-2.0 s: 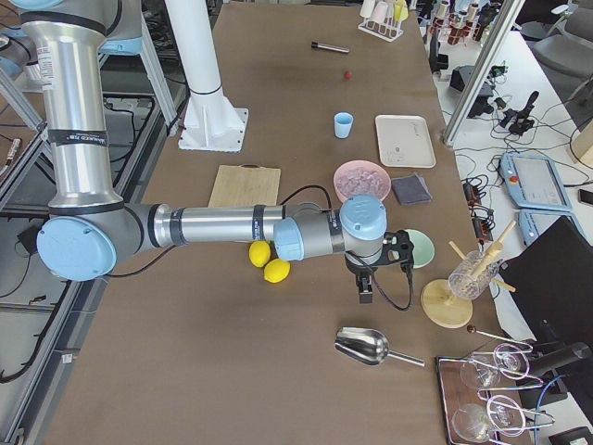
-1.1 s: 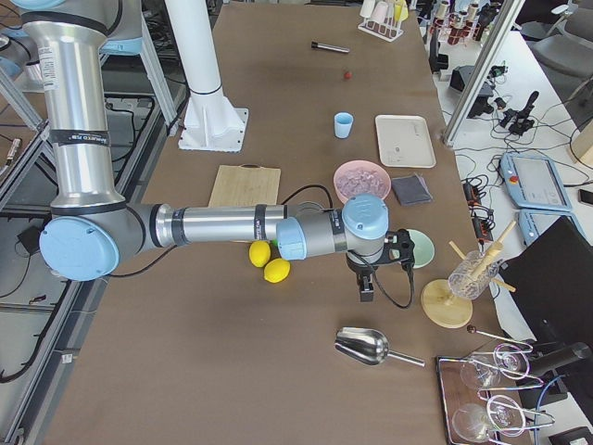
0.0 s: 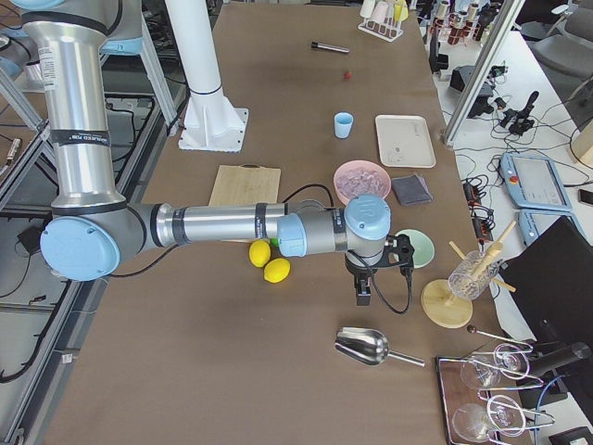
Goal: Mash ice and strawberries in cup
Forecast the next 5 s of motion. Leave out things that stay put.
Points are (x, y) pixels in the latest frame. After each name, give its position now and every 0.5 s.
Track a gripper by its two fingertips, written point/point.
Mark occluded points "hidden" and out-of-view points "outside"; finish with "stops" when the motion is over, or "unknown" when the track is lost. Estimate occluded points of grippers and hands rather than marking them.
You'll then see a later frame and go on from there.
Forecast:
robot's right gripper: (359, 265)/(361, 298) (355, 259)/(355, 291) (355, 256)/(356, 287) (359, 249)/(361, 279) (362, 213)/(370, 239) (356, 167)/(369, 187) (347, 159)/(357, 176) (350, 169)/(360, 185) (354, 174)/(365, 190) (357, 179)/(365, 190) (356, 183)/(364, 193)

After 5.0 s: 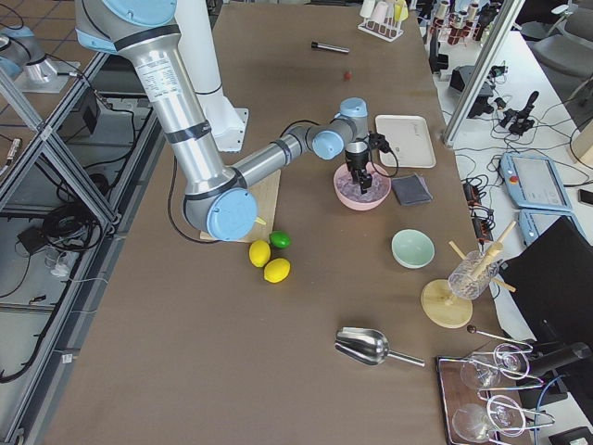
clear ice cube: (362, 190) (362, 191) (364, 181) (369, 156) (361, 138) (353, 121) hidden hidden hidden hidden hidden
robot's right gripper: (356, 184)/(364, 193) (357, 187)/(362, 192) (359, 185)/(362, 189) (369, 153)/(372, 157) (358, 121)/(360, 125) (350, 108)/(351, 112) (351, 109)/(353, 115) (355, 118)/(361, 133) (362, 147)/(368, 163) (357, 157)/(363, 173) (358, 167)/(364, 182)

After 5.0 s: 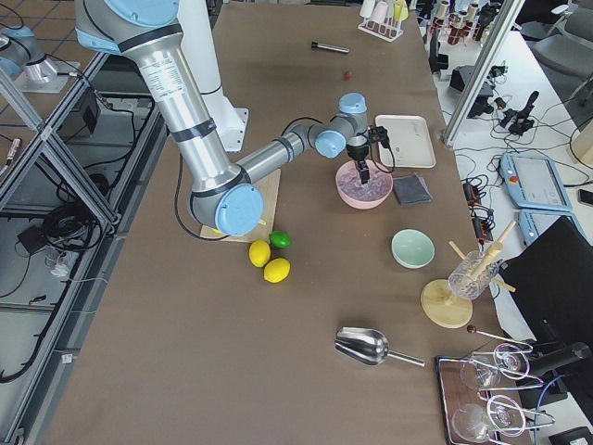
robot's right gripper: (358, 168)/(364, 182) (359, 172)/(364, 184) (359, 178)/(363, 187) (359, 181)/(361, 187) (363, 174)/(363, 174) (363, 164)/(364, 165) (354, 170)/(358, 178) (354, 169)/(362, 184) (356, 174)/(364, 188) (357, 176)/(363, 188) (359, 182)/(361, 186)

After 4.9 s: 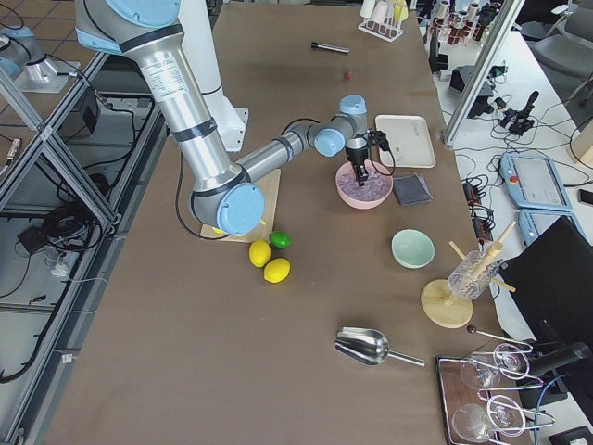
clear ice cube: (361, 185) (361, 185) (361, 185) (361, 185) (361, 185) (361, 185) (361, 185) (361, 186) (361, 187) (361, 188) (358, 167)

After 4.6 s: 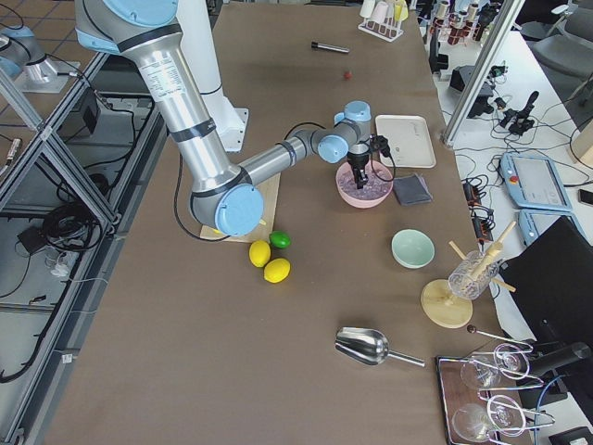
clear ice cube: (360, 188) (357, 160) (354, 132) (350, 113) (345, 116) hidden hidden hidden hidden hidden hidden
robot's right gripper: (357, 183)/(360, 188) (363, 165)/(365, 170) (359, 125)/(360, 130) (346, 107)/(348, 111) (344, 109)/(345, 114) (343, 105)/(347, 120) (353, 125)/(359, 141) (350, 157)/(357, 171) (345, 169)/(352, 182) (346, 173)/(352, 183) (348, 178)/(352, 185)

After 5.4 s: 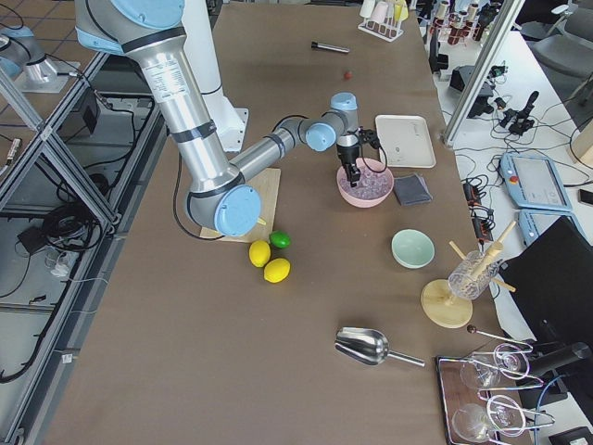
robot's right gripper: (350, 181)/(354, 186) (350, 182)/(354, 187) (352, 183)/(353, 185) (357, 180)/(357, 180) (357, 174)/(364, 185) (358, 176)/(368, 189) (360, 184)/(367, 193) (361, 186)/(368, 194) (362, 186)/(368, 193) stops

